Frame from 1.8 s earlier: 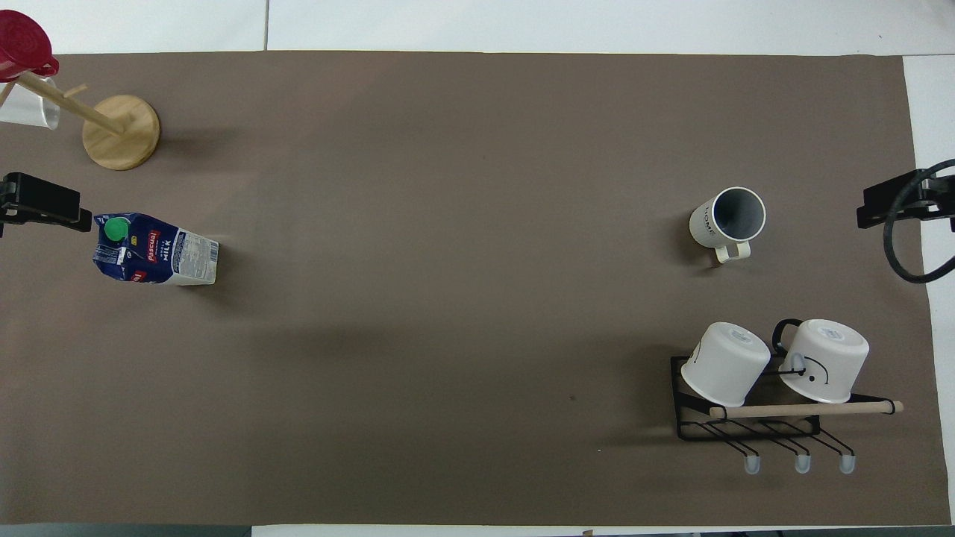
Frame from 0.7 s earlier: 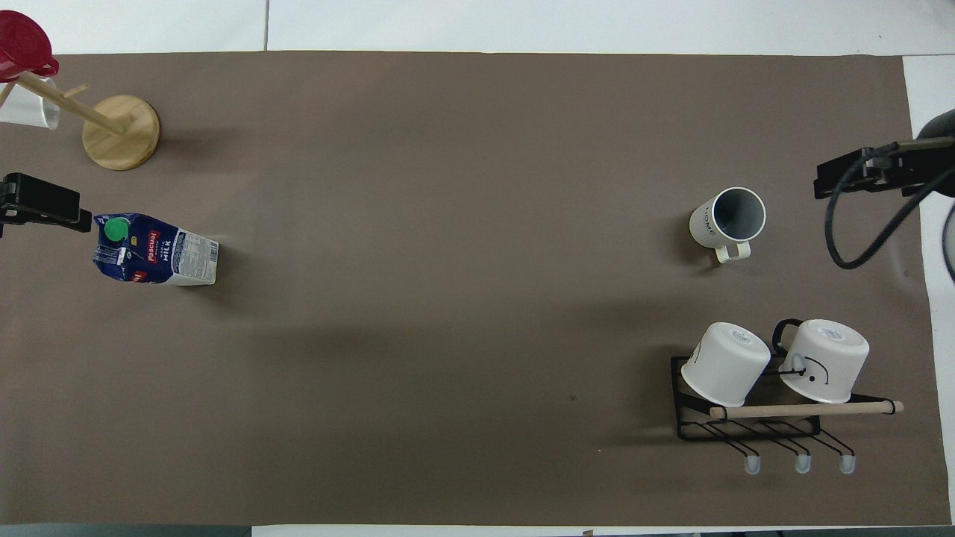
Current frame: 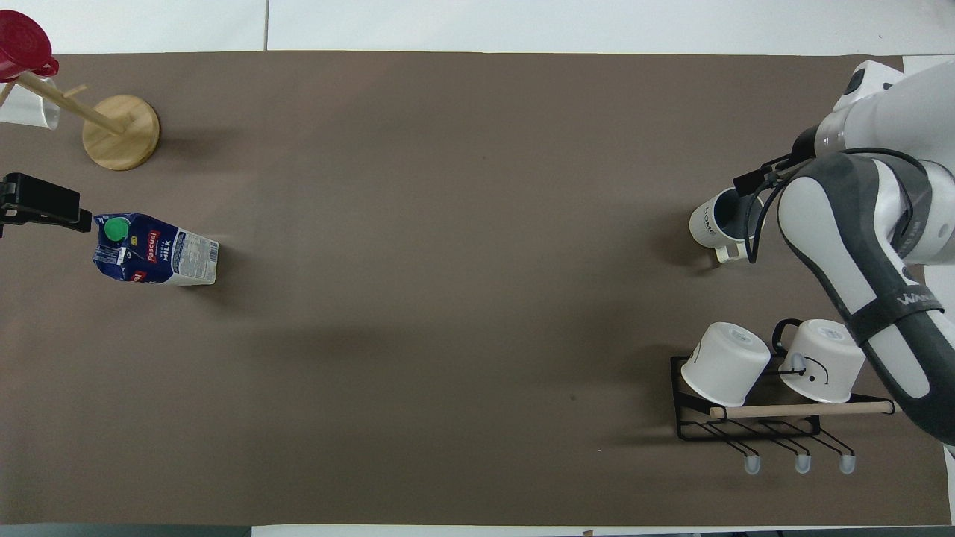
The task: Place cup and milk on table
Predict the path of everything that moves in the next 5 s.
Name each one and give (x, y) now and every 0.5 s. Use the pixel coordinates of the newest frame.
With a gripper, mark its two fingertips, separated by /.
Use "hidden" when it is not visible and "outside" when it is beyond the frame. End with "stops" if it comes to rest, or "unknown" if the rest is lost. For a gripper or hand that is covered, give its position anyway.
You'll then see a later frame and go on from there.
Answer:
white mug with gray interior: (728, 221) (728, 221) (727, 221) (694, 201) (606, 207) (539, 228) (533, 236) stops
left gripper: (91, 213)/(90, 230) (91, 213)/(90, 230) (91, 213)/(90, 230) (91, 213)/(90, 230) (91, 213)/(90, 230) (91, 213)/(90, 230) (91, 213)/(90, 230) (108, 215)/(108, 231) (134, 220)/(136, 238) (141, 224)/(145, 242) (131, 221)/(139, 239)
right gripper: (734, 182)/(742, 197) (737, 209)/(749, 222) (737, 216)/(748, 226) (705, 195)/(715, 205) (610, 201)/(620, 211) (539, 224)/(549, 234) (534, 233)/(545, 244) (533, 232)/(545, 247) (605, 189)/(611, 207) (715, 175)/(717, 197) (823, 201)/(823, 222)

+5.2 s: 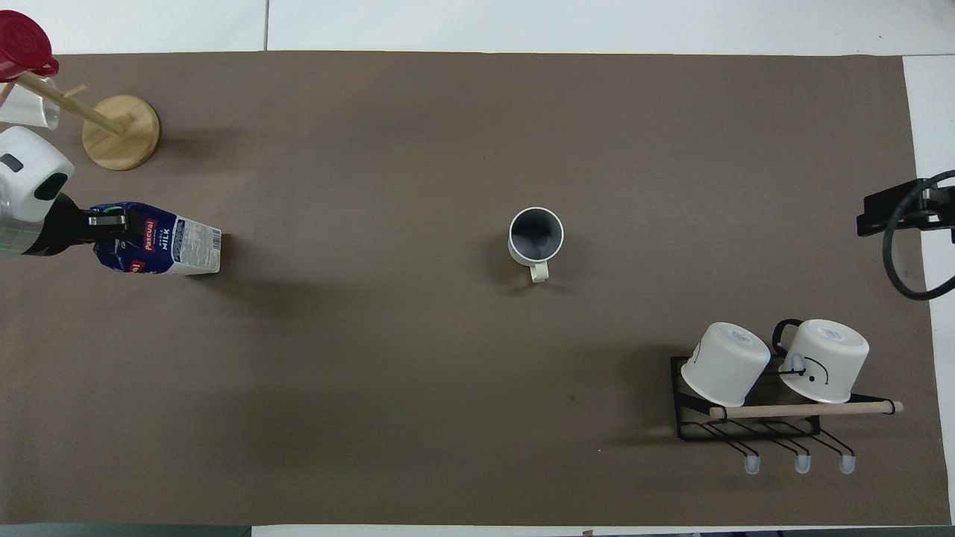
blue milk carton with green cap: (155, 240) (255, 232) (390, 226) (451, 225) hidden hidden (461, 228) stops
left gripper: (128, 218)/(137, 236) (252, 213)/(255, 230) (417, 202)/(416, 218) (497, 207)/(490, 223) (511, 222)/(502, 235) (517, 220)/(508, 236) (462, 195)/(461, 214) (294, 180)/(299, 203) (140, 187)/(144, 210) (88, 204)/(89, 222) (97, 212)/(97, 230)
right gripper: (858, 216)/(858, 234) (841, 215)/(841, 233) (831, 214)/(833, 232) (834, 219)/(835, 237) stops

